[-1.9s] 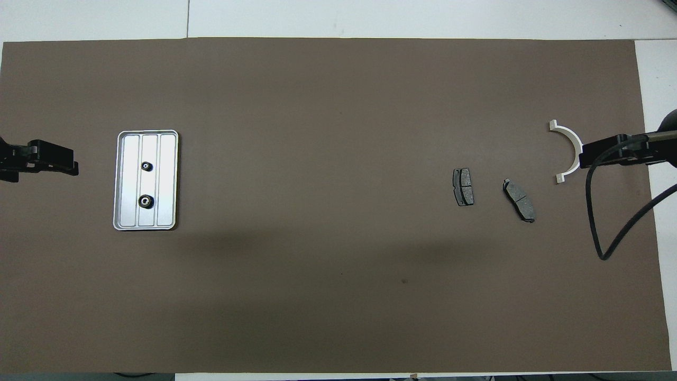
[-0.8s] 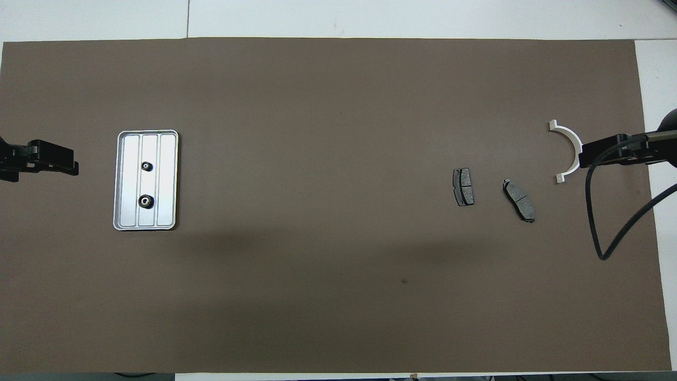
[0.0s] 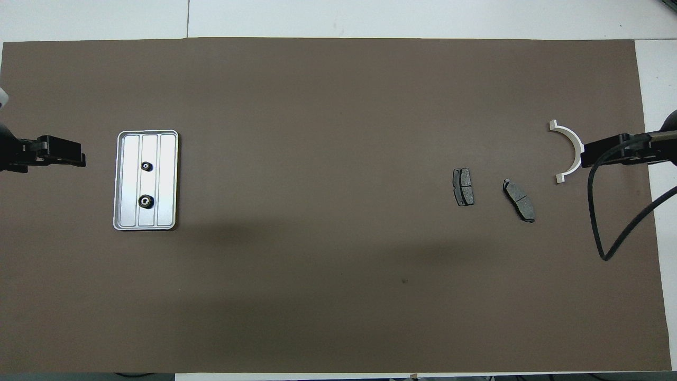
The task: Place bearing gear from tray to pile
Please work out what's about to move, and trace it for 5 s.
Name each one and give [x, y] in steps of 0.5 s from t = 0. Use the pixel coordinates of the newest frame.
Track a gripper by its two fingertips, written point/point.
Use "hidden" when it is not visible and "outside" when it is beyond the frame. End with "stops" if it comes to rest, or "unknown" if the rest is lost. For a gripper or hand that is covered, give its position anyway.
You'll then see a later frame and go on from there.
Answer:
robot's left gripper: [76, 159]/[21, 165] [121, 182]/[74, 187] [139, 193]/[106, 197] [151, 197]/[120, 201] [156, 196]/[126, 201] [155, 197]/[128, 201] [153, 198]/[134, 201] [151, 191]/[138, 194] [221, 167]/[208, 174] [300, 177]/[287, 184] [310, 177]/[299, 183]

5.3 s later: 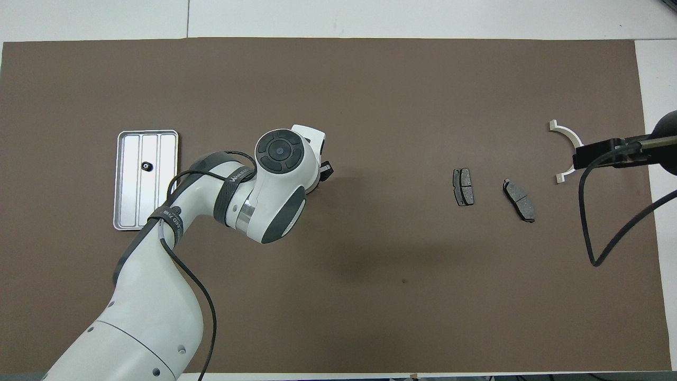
robot's left gripper: [312, 181]/[300, 187] [314, 179]/[296, 189] [270, 155]/[237, 176] [179, 148]/[139, 161] [143, 153]/[104, 160] [137, 164]/[98, 170] stops
robot's right gripper: [642, 157]/[580, 161] [639, 161]/[577, 164] [613, 172]/[552, 171] [479, 187]/[426, 178] [379, 197]/[338, 180] [335, 199]/[301, 181] [328, 193]/[295, 175] [328, 196]/[297, 179] [324, 195]/[295, 180] [317, 191]/[297, 180] [311, 188]/[300, 181]

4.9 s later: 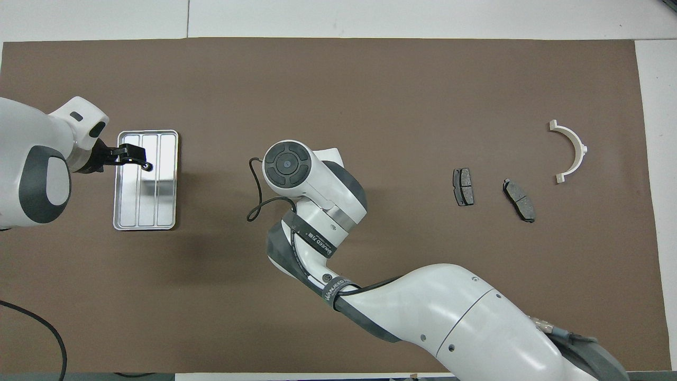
robot's left gripper: [138, 158]/[98, 165] [142, 159]/[104, 165] [151, 158]/[125, 162] [155, 158]/[128, 163] [158, 161]/[132, 166] [153, 162]/[138, 165] [147, 160]/[138, 162] [176, 146]/[166, 150] [294, 174]/[285, 179] [319, 167]/[311, 172] [323, 176]/[315, 181]
robot's right gripper: [312, 188]/[300, 181] [318, 186]/[307, 180] [376, 152]/[360, 148] [503, 117]/[485, 118] [527, 115]/[512, 117] [507, 129]/[493, 131] [503, 131]/[490, 132] [504, 130]/[485, 132] [520, 129]/[478, 133] [475, 148]/[429, 146] [476, 148]/[430, 146]

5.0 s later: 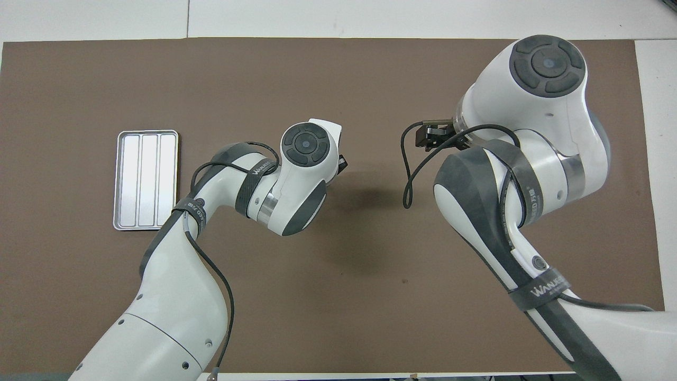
robot's left gripper: [323, 176]/[315, 181] [282, 140]/[253, 161] [132, 141]/[83, 164] [89, 166]/[35, 182] [96, 167]/[42, 182] [95, 168]/[41, 183] [89, 173]/[34, 186] stops
robot's right gripper: [476, 148]/[430, 146] [472, 151]/[426, 146] [382, 187]/[341, 171] [337, 195]/[303, 178] [339, 184]/[306, 166] [339, 186]/[307, 168] [337, 189]/[311, 175] [326, 185]/[318, 180] [379, 151]/[369, 148] [531, 106]/[519, 108] [536, 112]/[526, 113]

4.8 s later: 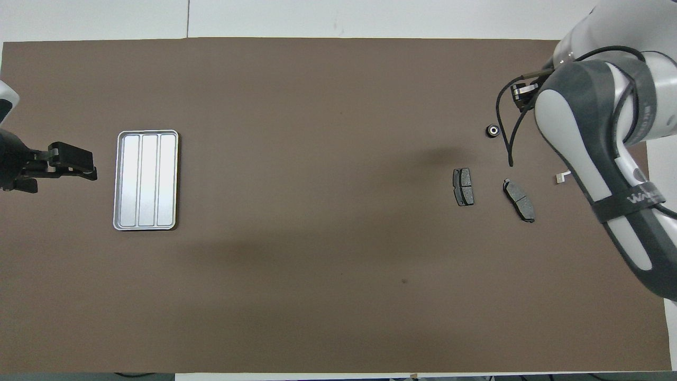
robot's right gripper: [551, 105]/[540, 107] [527, 116]/[518, 117] [522, 116]/[513, 118] [529, 115]/[507, 118] [563, 101]/[521, 109] [592, 105]/[539, 118] [585, 124]/[528, 140] [635, 143]/[577, 151] [646, 152]/[588, 159] [668, 151]/[606, 159] [666, 152]/[604, 160]

